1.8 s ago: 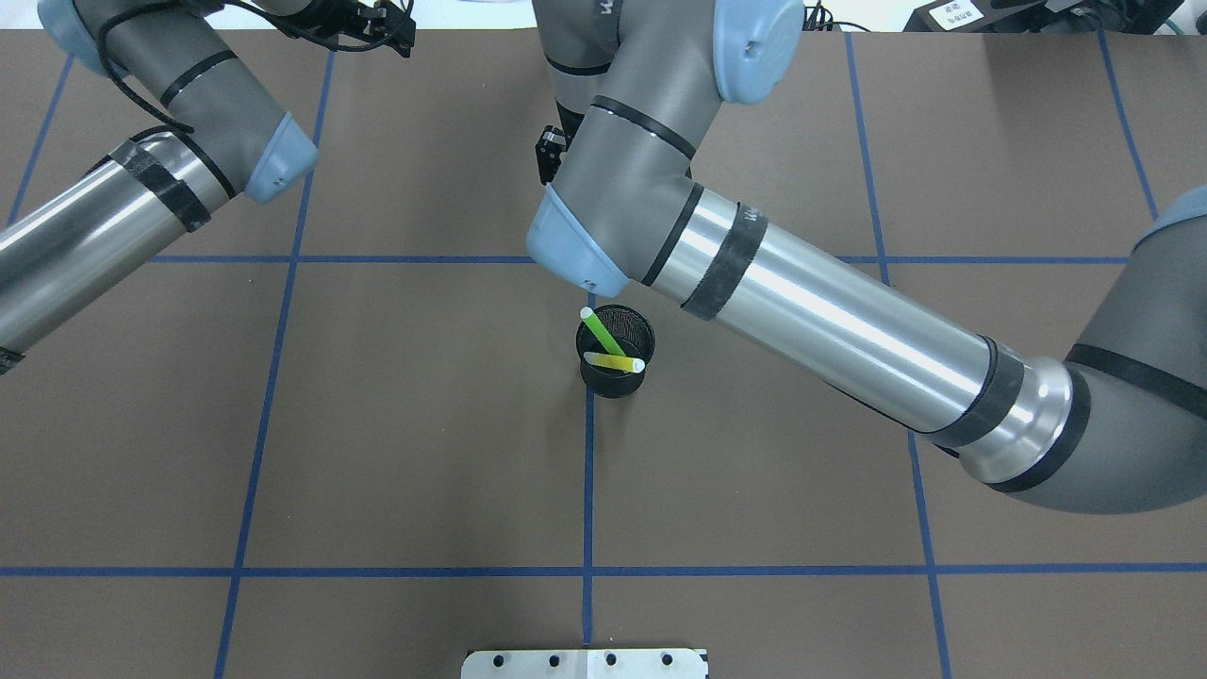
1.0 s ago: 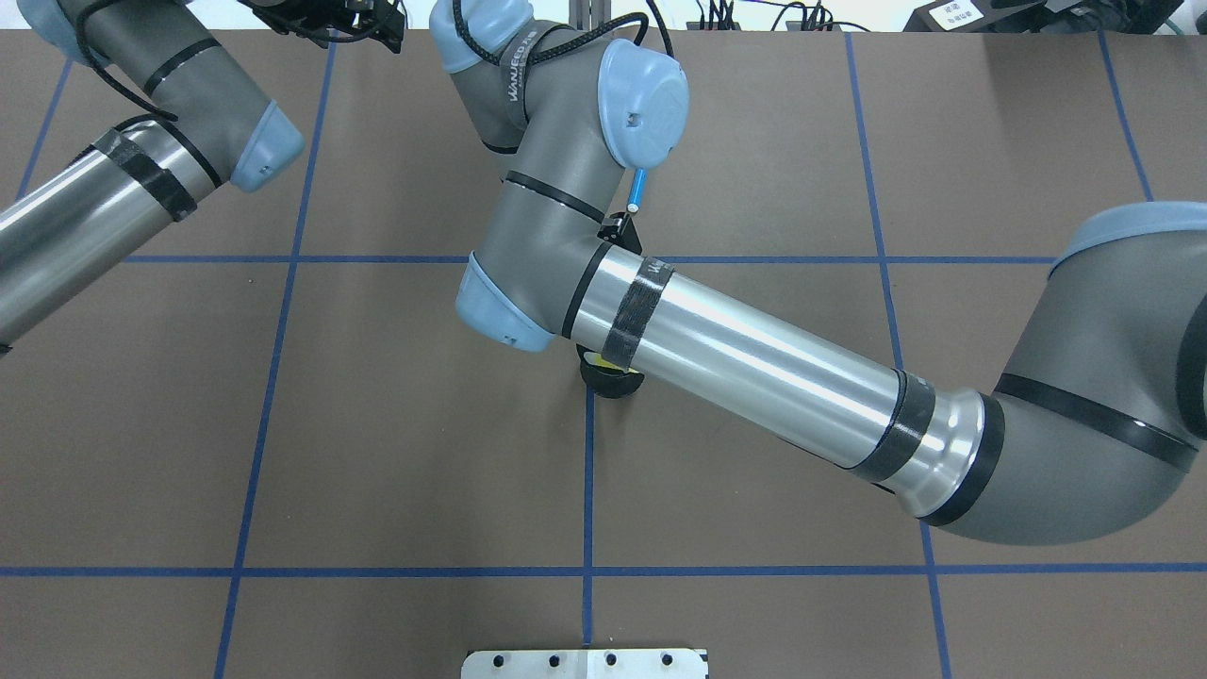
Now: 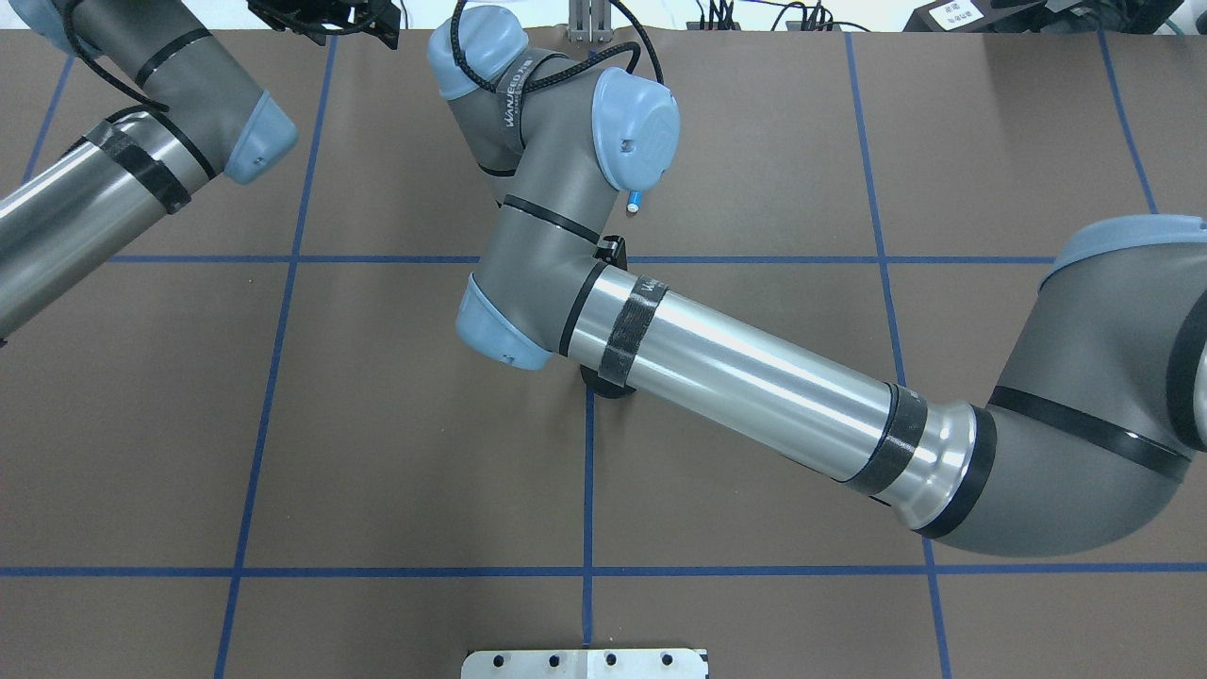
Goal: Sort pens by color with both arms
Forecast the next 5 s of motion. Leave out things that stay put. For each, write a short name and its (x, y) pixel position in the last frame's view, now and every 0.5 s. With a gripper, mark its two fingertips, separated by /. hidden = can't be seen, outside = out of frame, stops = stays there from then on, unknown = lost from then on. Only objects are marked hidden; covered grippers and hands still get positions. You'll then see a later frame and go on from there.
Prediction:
robot's right gripper: (555, 295)/(605, 303) (561, 309)/(609, 317) (575, 314)/(615, 320) (569, 321)/(607, 327) (578, 325)/(606, 329) stops

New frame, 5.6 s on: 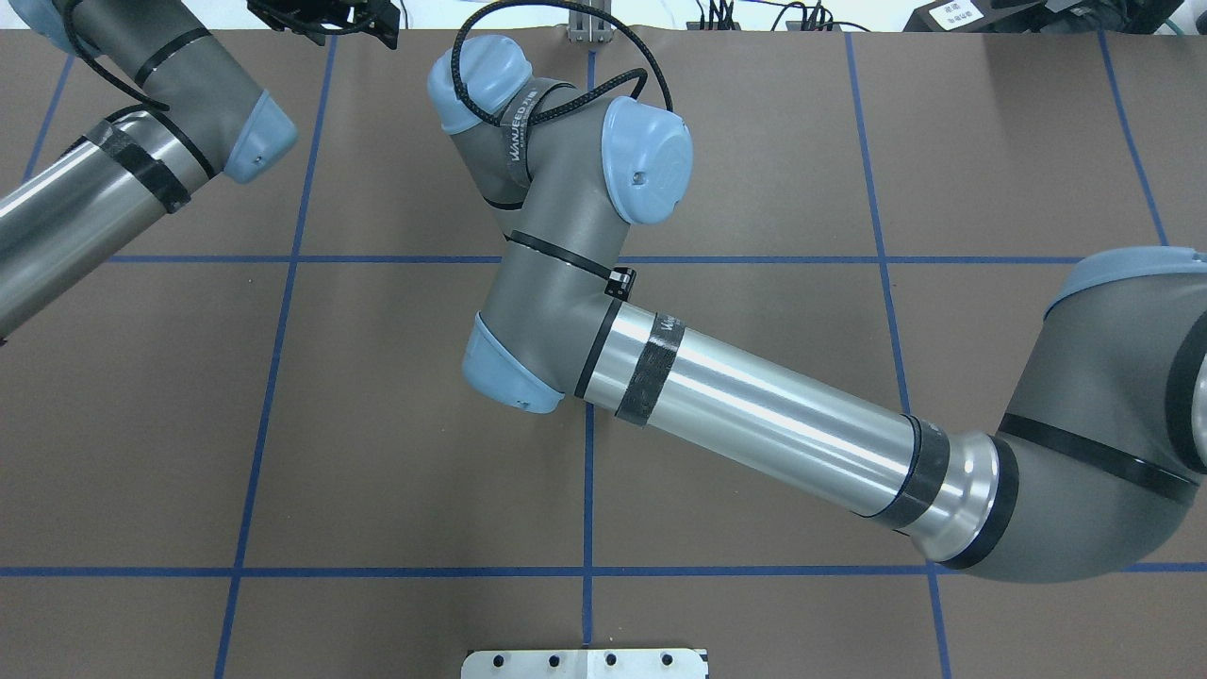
green marker pen: hidden hidden hidden hidden hidden hidden (586, 121) hidden hidden (584, 116) (576, 144)
robot's left gripper: (328, 38)/(394, 42) (327, 38)/(393, 42) (328, 38)/(394, 42) (328, 38)/(394, 43) (327, 38)/(393, 42) (327, 37)/(393, 41) (323, 36)/(389, 39) (317, 38)/(383, 42) (314, 41)/(380, 44) (304, 51)/(369, 54) (299, 53)/(364, 56)
robot's right gripper: (576, 327)/(609, 332) (572, 326)/(607, 332) (581, 327)/(608, 330) (591, 325)/(604, 327) (586, 290)/(601, 293) (583, 204)/(600, 208) (575, 112)/(592, 115) (564, 88)/(579, 89) (581, 94)/(593, 95) (567, 125)/(579, 124) (552, 140)/(573, 139)

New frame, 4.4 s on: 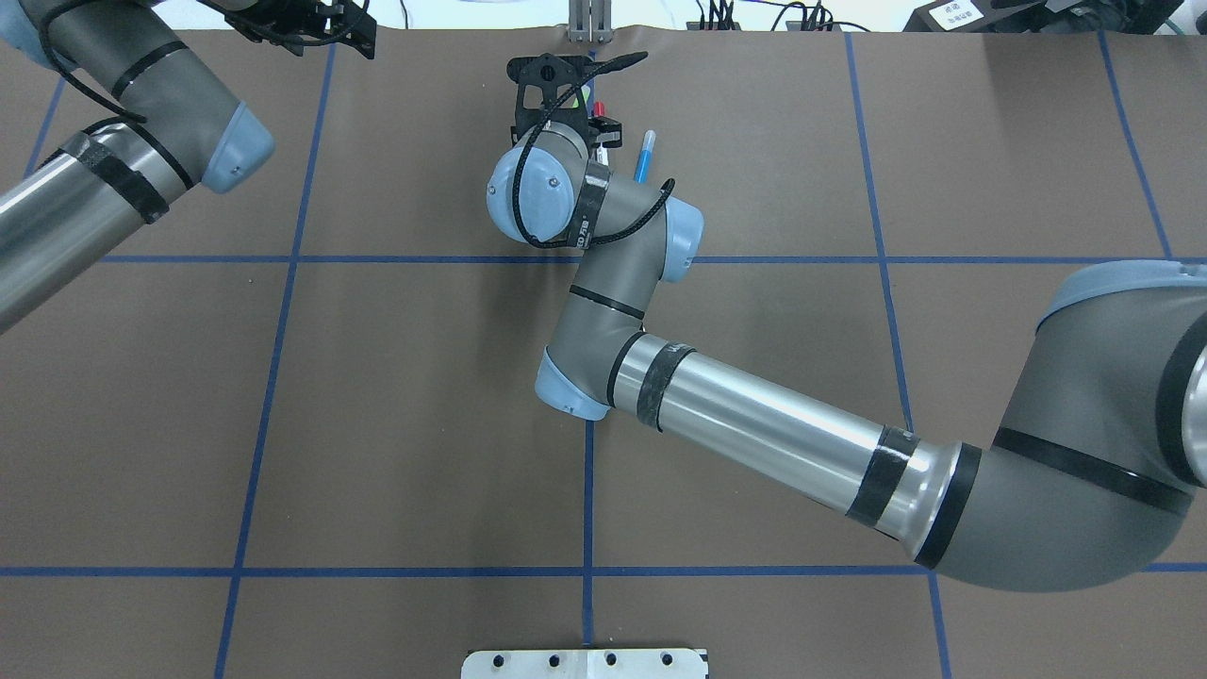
green marker pen: (586, 109) (576, 140) (579, 151) (584, 159) (586, 164) (586, 164) hidden hidden (586, 164) stops
robot's left gripper: (306, 49)/(371, 52) (300, 52)/(365, 56) (300, 52)/(365, 56) (320, 50)/(388, 51) (367, 46)/(449, 46) (471, 136)/(557, 140) (567, 253)/(648, 260) (604, 333)/(676, 342) (611, 338)/(673, 347) (616, 332)/(669, 341) (619, 332)/(658, 338)
robot's right gripper: (570, 118)/(583, 117) (556, 139)/(570, 138) (526, 126)/(581, 120) (573, 56)/(643, 54) (713, 33)/(784, 46) (823, 62)/(891, 78) (858, 86)/(925, 100) (864, 98)/(931, 109) (862, 100)/(929, 112) (860, 107)/(926, 118) (861, 110)/(927, 121)

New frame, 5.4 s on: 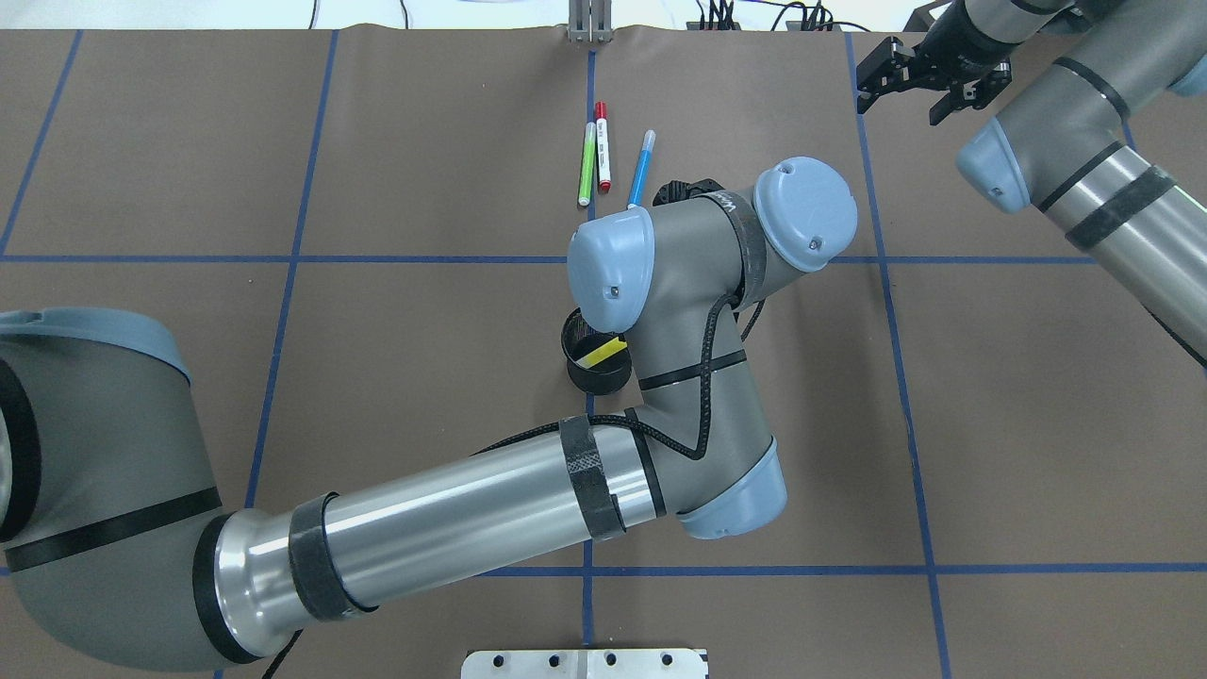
yellow marker pen: (611, 347) (608, 345) (587, 330) hidden (548, 263) (543, 200) (549, 52) hidden hidden (534, 104) (548, 120)
black mesh pen cup: (600, 347) (598, 347) (587, 345) hidden (573, 345) stops
robot's left gripper: (621, 332)/(652, 336) (624, 326)/(639, 328) (597, 300)/(611, 302) (574, 279)/(590, 280) (540, 245)/(559, 246) (536, 132)/(554, 131) (532, 33)/(549, 30) (505, 3)/outside (480, 37)/(493, 33) (526, 89)/(538, 84) (539, 101)/(551, 96)
robot's right gripper: (860, 109)/(927, 120) (858, 107)/(925, 117) (854, 102)/(920, 113) (848, 96)/(915, 108) (846, 93)/(913, 105) (844, 92)/(912, 104) (844, 87)/(913, 98) (839, 98)/(910, 113) (871, 93)/(944, 105) (923, 84)/(999, 80) (927, 81)/(1003, 75)

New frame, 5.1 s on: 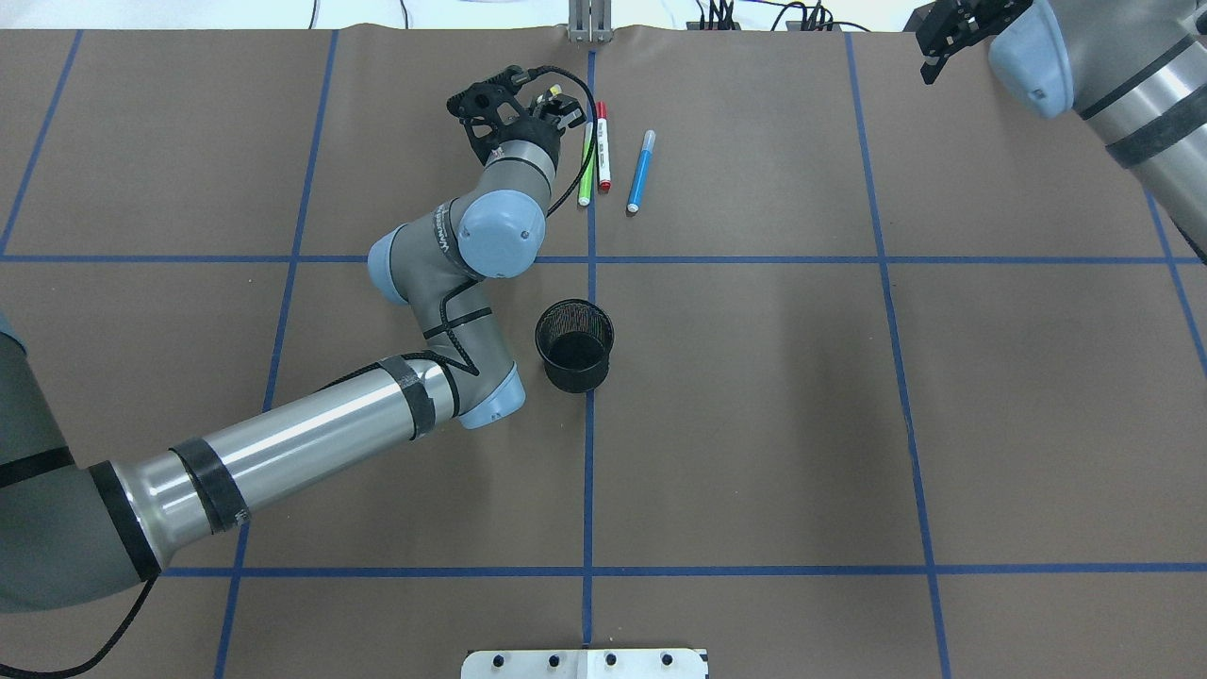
robot's left gripper: (539, 101)/(550, 96) (536, 103)/(568, 90) (476, 107)/(539, 102) (433, 68)/(500, 79) (374, 106)/(445, 127) (338, 175)/(415, 195) (234, 184)/(312, 205) (26, 148)/(108, 169) outside outside outside
robot's right gripper: (926, 80)/(1002, 74) (926, 76)/(1002, 70) (956, 66)/(1033, 62) (996, 63)/(1075, 58) (1004, 64)/(1083, 59) (1016, 67)/(1096, 63) (1034, 80)/(1113, 78) (1092, 103)/(1171, 105) (1204, 157)/outside outside outside

